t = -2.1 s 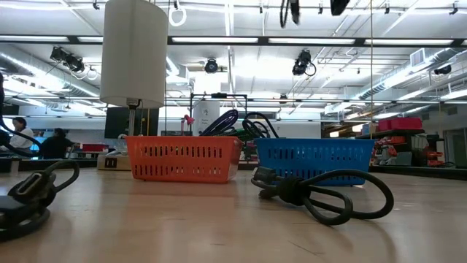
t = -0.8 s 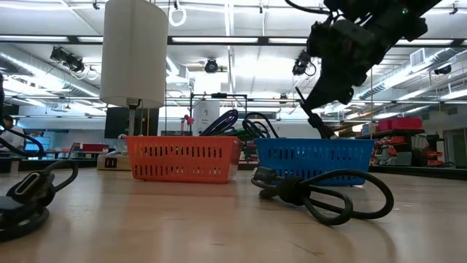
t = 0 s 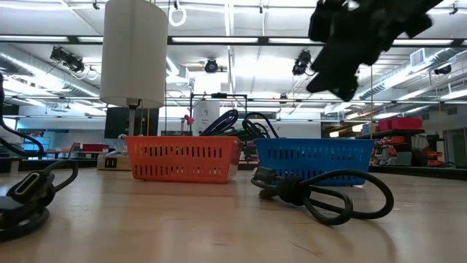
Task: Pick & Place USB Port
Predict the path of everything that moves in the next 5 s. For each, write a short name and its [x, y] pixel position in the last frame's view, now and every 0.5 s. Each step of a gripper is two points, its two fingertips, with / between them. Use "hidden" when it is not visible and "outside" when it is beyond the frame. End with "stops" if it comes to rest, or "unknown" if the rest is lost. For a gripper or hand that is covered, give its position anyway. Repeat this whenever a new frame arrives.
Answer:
black USB cable bundle: [320, 194] [320, 194] [320, 194] [320, 194] [320, 194] [320, 194] [299, 201] [275, 199] [277, 95] [298, 94] [305, 112]
robot's right gripper: [311, 74]/[309, 92] [351, 88]/[347, 115] [339, 153]/[335, 177] [330, 173]/[325, 195] [331, 160]/[326, 187] [338, 160]/[332, 188] [316, 191]/[309, 214] [320, 229]/[320, 230] [311, 112]/[311, 112] [322, 96]/[322, 96] [320, 117]/[320, 117]

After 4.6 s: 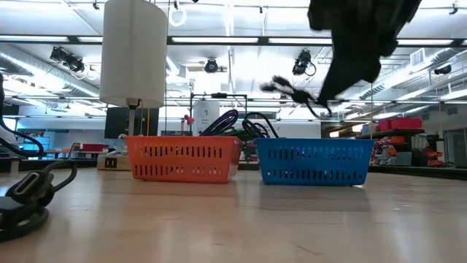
black USB cable bundle: [301, 96] [306, 115] [309, 133] [309, 148] stops
black USB cable bundle: [26, 201] [26, 201] [26, 201] [26, 201] [27, 201] [28, 201] [29, 201] [71, 192] [124, 180] hidden hidden
robot's left gripper: outside outside outside outside [169, 7]/outside [67, 116]/[8, 115] [58, 181]/[0, 194] [48, 199]/outside [83, 203]/[77, 205] [202, 16]/[200, 15] outside
robot's right gripper: [321, 100]/[321, 100] [320, 117]/[320, 117] [332, 131]/[333, 132] [319, 125]/[324, 127] [295, 56]/[297, 67] outside outside outside outside outside outside

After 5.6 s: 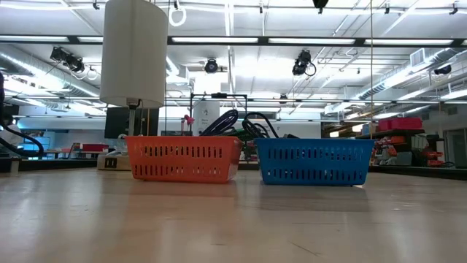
black USB cable bundle: hidden hidden hidden hidden hidden hidden hidden [321, 108] [307, 140] stops
robot's right gripper: outside outside outside outside outside [294, 23]/[294, 23] [313, 72]/[313, 72] [326, 99]/[326, 99] [325, 112]/[327, 115] [354, 96]/[355, 110] outside

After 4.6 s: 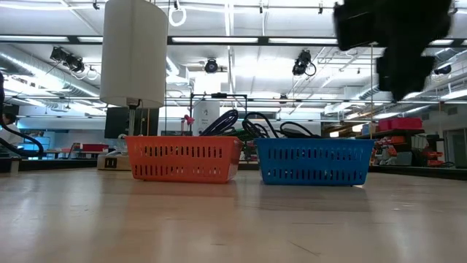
robot's left gripper: outside [237, 1]/outside [235, 4]/outside [235, 4]/outside [235, 3]/outside outside outside outside outside outside outside
robot's right gripper: [393, 83]/[391, 103] outside outside outside outside [394, 24]/[394, 24] outside outside outside outside outside

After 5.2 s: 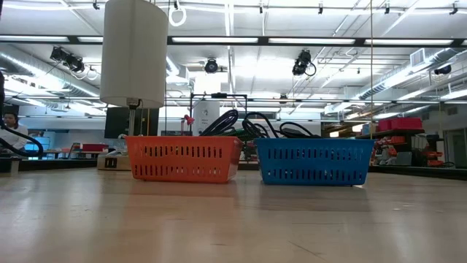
green cable bundle: hidden [233, 25] [218, 58] [201, 92] [193, 115] [194, 126] [198, 129] stops
robot's left gripper: outside [243, 18]/[243, 17] [219, 62]/[220, 61] [210, 90]/[210, 89] [203, 112]/[203, 113] [199, 122]/[201, 123] [200, 114]/[203, 115] [120, 53]/[109, 42] outside outside outside

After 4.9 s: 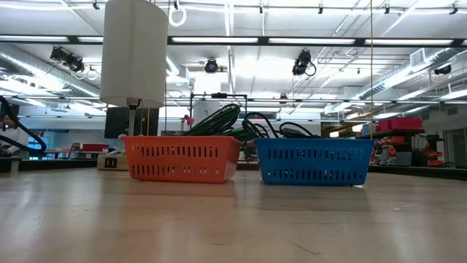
dark purple cable bundle: hidden hidden [66, 67] [145, 76] [204, 91] [202, 113] [200, 134] stops
robot's left gripper: outside outside outside [172, 74]/[172, 75] [209, 97]/[209, 97] [197, 125]/[197, 125] [199, 121]/[200, 126] [204, 85]/[206, 91] [154, 62]/[154, 65] [122, 25]/[115, 22] [97, 73]/[86, 69]
robot's right gripper: outside outside outside outside outside outside outside outside [340, 32]/[342, 35] [384, 8]/[375, 20] [414, 41]/[399, 52]

